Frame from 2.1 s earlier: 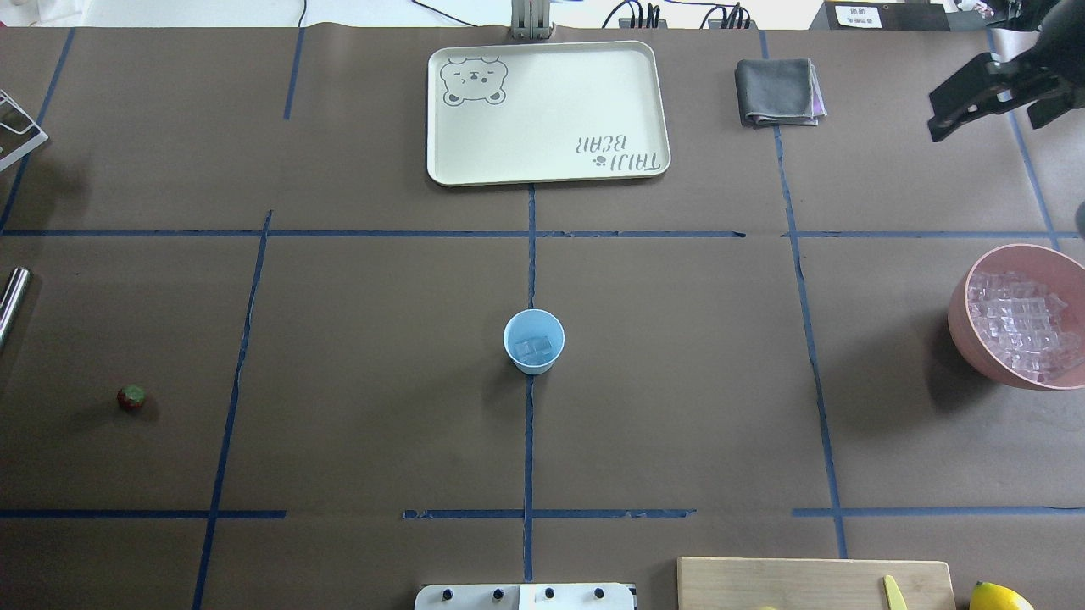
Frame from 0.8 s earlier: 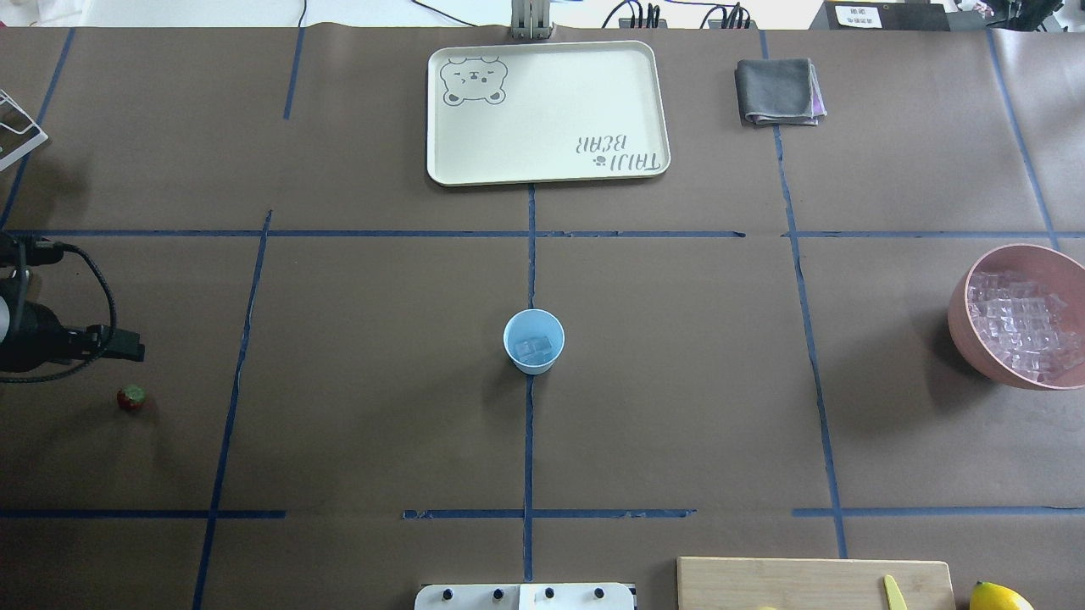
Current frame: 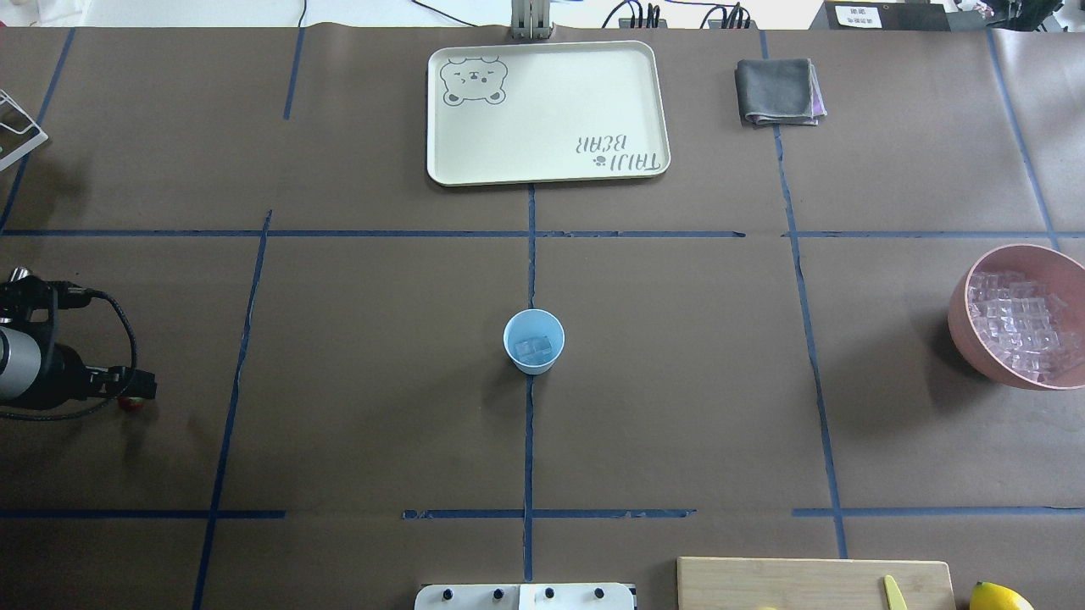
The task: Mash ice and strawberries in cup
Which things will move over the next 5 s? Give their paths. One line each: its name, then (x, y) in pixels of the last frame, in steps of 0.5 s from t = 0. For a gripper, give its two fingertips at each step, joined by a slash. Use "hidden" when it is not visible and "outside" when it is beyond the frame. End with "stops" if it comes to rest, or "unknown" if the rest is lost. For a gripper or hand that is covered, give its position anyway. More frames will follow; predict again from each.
red strawberry: (131, 398) (131, 398) (131, 398) (131, 398) (157, 386) (238, 347) (369, 303) (470, 302) (504, 314) (517, 328) (527, 340)
robot's left gripper: (90, 392)/(153, 391) (96, 393)/(156, 393) (105, 393)/(157, 393) (121, 395)/(146, 395) (128, 397)/(153, 396) (235, 342)/(263, 340) (355, 299)/(383, 295) (472, 299)/(498, 293) (507, 328)/(532, 323) (517, 338)/(541, 333) (507, 341)/(554, 332)

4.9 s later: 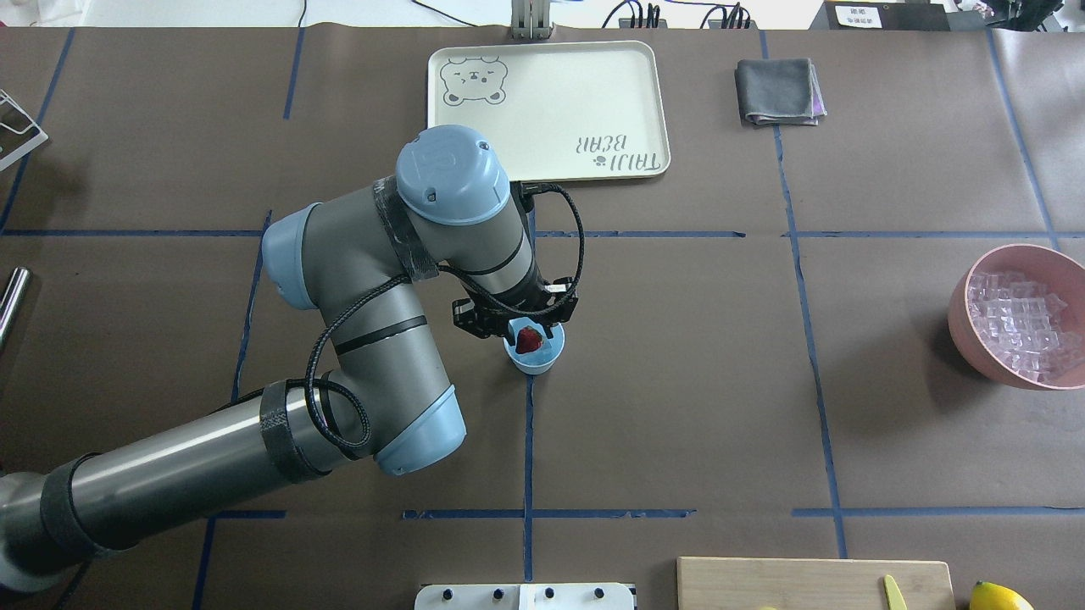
robot's left gripper: (514, 340)/(548, 334) (493, 337)/(561, 324) (423, 297)/(492, 289) (279, 253)/(351, 253) (118, 211)/(189, 223) outside/(39, 234) outside/(6, 275) outside/(9, 279) outside/(32, 296) outside/(35, 309) outside/(35, 308)

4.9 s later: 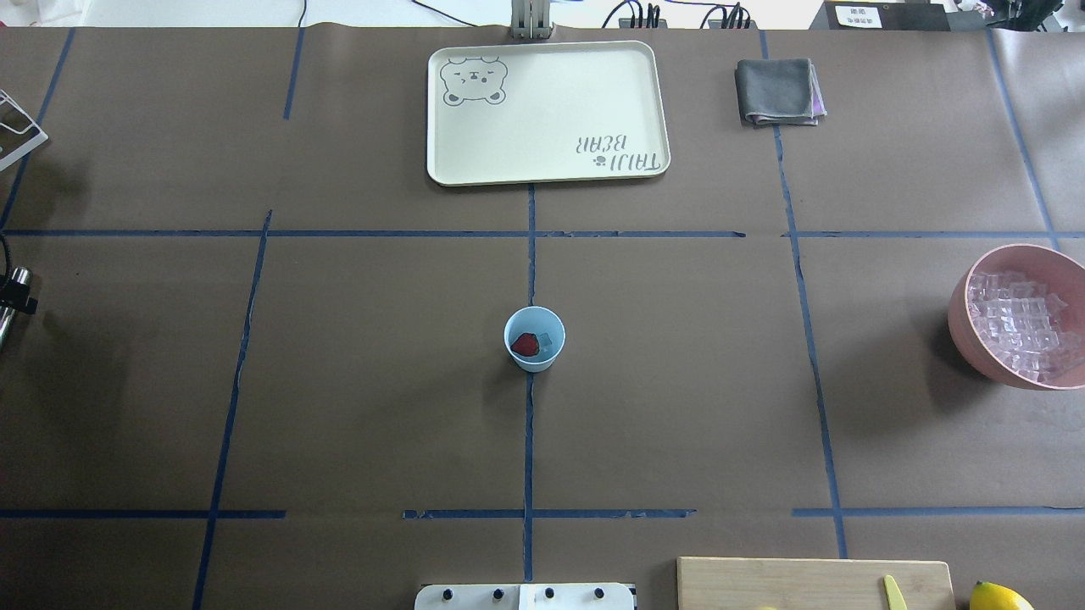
steel muddler with black tip: (2, 330) (2, 329) (18, 307) (72, 262) (185, 242) (299, 222) (396, 204) (402, 200) (433, 224) (483, 261) (508, 273)
robot's left gripper: outside/(36, 308) (5, 309)/(24, 310) (25, 284)/(43, 285) (68, 215)/(86, 220) (134, 134)/(153, 143) (297, 136)/(316, 146) (397, 165)/(414, 177) (389, 154)/(404, 169) (435, 197)/(452, 213) (479, 232)/(497, 248) (508, 244)/(526, 259)

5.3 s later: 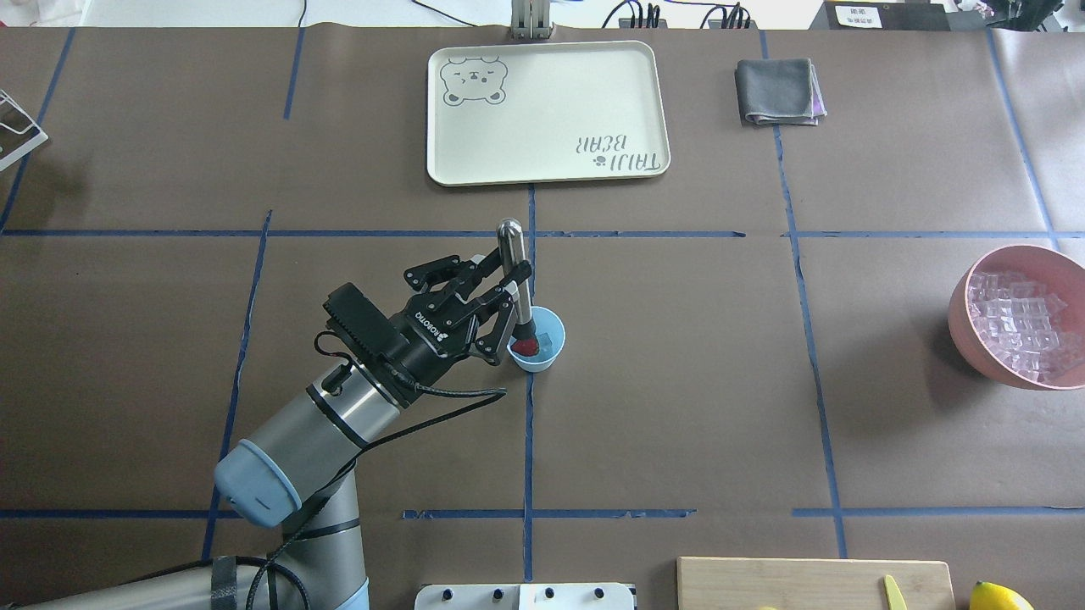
steel muddler with black tip: (517, 281) (525, 293) (531, 303) (532, 307) (536, 304) (535, 268) (447, 219) (323, 167) (202, 139) (86, 206) (19, 273)
robot's left gripper: (512, 250)/(530, 265) (519, 260)/(537, 274) (529, 274)/(547, 288) (528, 280)/(545, 293) (532, 275)/(549, 289) (531, 244)/(549, 259) (474, 142)/(491, 154) (333, 75)/(345, 77) (190, 102)/(201, 94) (69, 168)/(80, 157) (30, 241)/(44, 235)

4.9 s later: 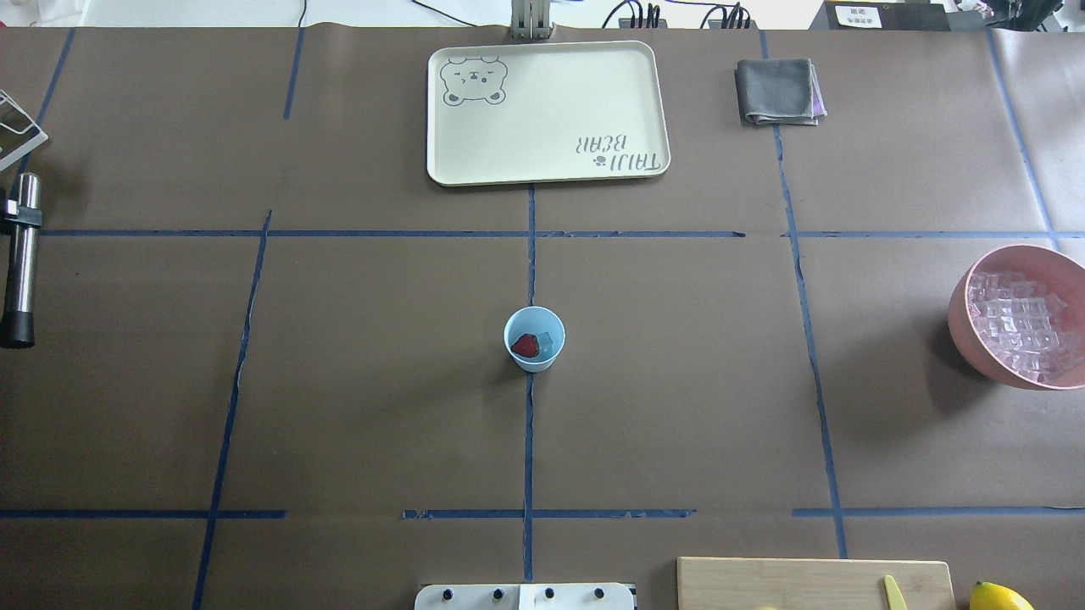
steel muddler with black tip: (22, 261) (10, 308) (2, 347) (2, 359) stops
robot's left gripper: (33, 226)/(45, 219) (14, 283)/(30, 281) (8, 319)/(26, 318) (4, 330)/(22, 332) outside/(14, 334) outside/(17, 332) outside/(8, 325) outside outside outside outside

